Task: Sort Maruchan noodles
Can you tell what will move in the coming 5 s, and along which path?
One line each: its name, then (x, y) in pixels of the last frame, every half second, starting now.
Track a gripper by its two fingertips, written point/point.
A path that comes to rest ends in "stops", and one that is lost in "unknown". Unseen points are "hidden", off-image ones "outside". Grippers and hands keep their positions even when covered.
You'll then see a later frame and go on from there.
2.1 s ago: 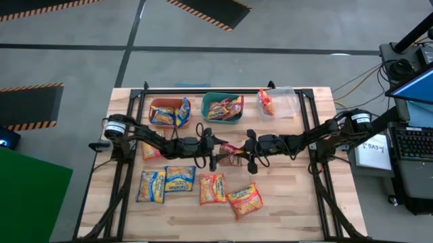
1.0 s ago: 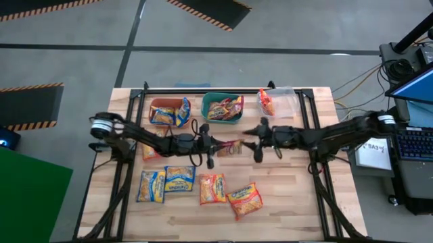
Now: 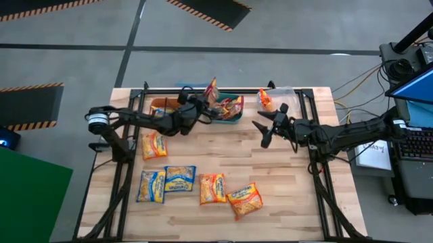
maroon noodle packet: (211, 93) (209, 97) (208, 101) (208, 101) (208, 102) (208, 102) (208, 102) (208, 102) (207, 102) (206, 102) (204, 101)
robot's left gripper: (208, 91)/(208, 91) (206, 94)/(206, 94) (205, 95)/(208, 97) (199, 97)/(206, 102) (196, 121)/(199, 128) (193, 122)/(196, 129) (180, 116)/(184, 121) (173, 114)/(177, 120) stops
robot's right gripper: (253, 120)/(258, 113) (253, 120)/(258, 112) (253, 120)/(258, 112) (255, 119)/(258, 114) (250, 106)/(250, 106) (239, 98)/(240, 97) (220, 106)/(230, 101) (219, 110)/(228, 105) (218, 113)/(224, 109) (218, 105)/(218, 105) (218, 100)/(218, 100)

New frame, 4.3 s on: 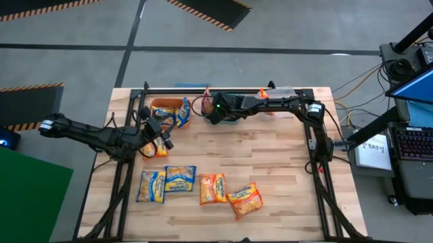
orange noodle packet: (245, 200) (245, 200) (245, 200) (245, 200) (245, 200) (245, 200) (245, 200) (244, 193) (241, 167) (244, 164) (244, 164)
robot's left gripper: (174, 114)/(178, 120) (174, 114)/(178, 120) (176, 115)/(180, 121) (178, 116)/(182, 122) (184, 122)/(187, 129) (201, 145)/(201, 152) (210, 147)/(210, 154) (206, 153)/(206, 161) (204, 153)/(203, 160) (204, 156)/(204, 162) (224, 160)/(225, 167)
robot's right gripper: (220, 109)/(221, 108) (218, 102)/(218, 102) (217, 101)/(219, 101) (210, 102)/(216, 98) (224, 131)/(229, 123) (245, 184)/(245, 177) (255, 204)/(256, 199) (249, 190)/(249, 190) (249, 155)/(249, 155) (254, 149)/(254, 149) (259, 155)/(261, 154)

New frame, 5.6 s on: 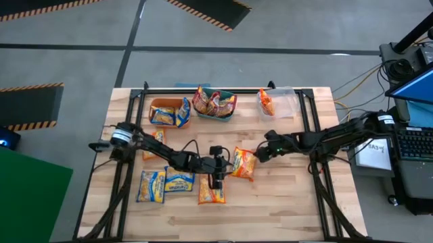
orange noodle packet: (244, 164) (244, 161) (241, 158) (239, 153) (237, 149) (256, 128) (280, 103) (292, 90) (286, 95) (283, 98) (281, 100)
robot's left gripper: (233, 166)/(233, 172) (233, 164)/(234, 170) (233, 161)/(233, 167) (232, 161)/(233, 167) (229, 155)/(229, 162) (216, 141)/(217, 148) (206, 137)/(208, 144) stops
robot's right gripper: (253, 154)/(260, 151) (253, 154)/(259, 152) (239, 158)/(244, 154) (236, 159)/(239, 156) (235, 151)/(235, 150) (241, 120)/(242, 119) (276, 87)/(278, 86) (290, 94)/(291, 94) (280, 94)/(281, 94) (276, 97)/(278, 97) (269, 99)/(274, 98)

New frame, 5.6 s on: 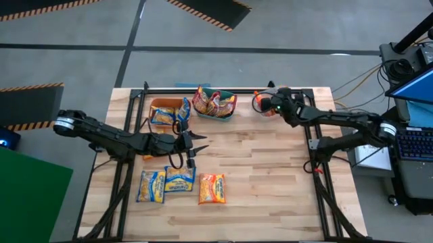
orange noodle packet: (212, 188) (212, 188) (212, 188) (212, 188) (212, 188) (213, 186) (215, 178) (216, 171) stops
robot's left gripper: (207, 138)/(208, 145) (207, 138)/(208, 145) (207, 138)/(208, 145) (206, 141)/(207, 148) (202, 162)/(202, 168) (210, 180)/(210, 185) (211, 175)/(212, 177) (210, 179)/(209, 181) (203, 177)/(203, 179) stops
robot's right gripper: (273, 94)/(277, 94) (280, 93)/(280, 93) (282, 99)/(282, 99) (278, 93)/(278, 93) (260, 119)/(260, 119) (253, 131)/(253, 131) (249, 131)/(249, 131) (247, 131)/(247, 131) (238, 140)/(240, 137) (233, 156)/(238, 151) (227, 161)/(233, 157)

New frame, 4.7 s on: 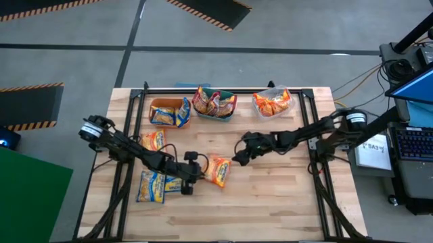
orange noodle packet: (216, 170) (215, 170) (213, 170) (212, 171) (214, 166) (218, 159) (254, 109) (269, 98) (273, 96) (272, 99) (272, 99)
robot's left gripper: (204, 176)/(204, 178) (202, 173)/(202, 175) (202, 173)/(202, 174) (202, 173)/(202, 174) (202, 172)/(202, 174) (200, 165)/(199, 167) (192, 152)/(192, 154) stops
robot's right gripper: (232, 159)/(238, 154) (225, 162)/(230, 159) (217, 168)/(222, 164) (216, 168)/(218, 165) (217, 165)/(217, 165) (221, 155)/(222, 155) (256, 108)/(256, 108) (280, 92)/(280, 92) (269, 97)/(269, 97) (267, 104)/(267, 104) (271, 100)/(272, 99)

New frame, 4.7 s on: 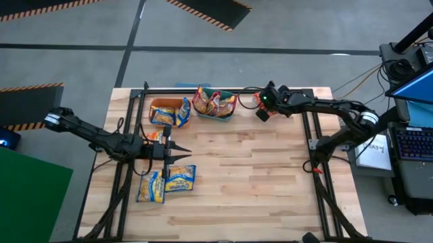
robot's left gripper: (191, 152)/(191, 154) (191, 152)/(191, 154) (192, 152)/(191, 154) (192, 152)/(191, 154) (192, 152)/(191, 154) (196, 157)/(196, 159) (195, 171)/(194, 176) (186, 166)/(184, 177) (190, 165)/(188, 175) (190, 166)/(189, 174) (190, 169)/(190, 170)
robot's right gripper: (268, 102)/(268, 101) (273, 94)/(276, 92) (270, 95)/(270, 95) (271, 95)/(271, 95) (273, 91)/(273, 91) (252, 126)/(252, 126) (250, 134)/(250, 134) (252, 132)/(252, 132) (253, 136)/(253, 136) (254, 145)/(254, 145) (254, 145)/(254, 145)

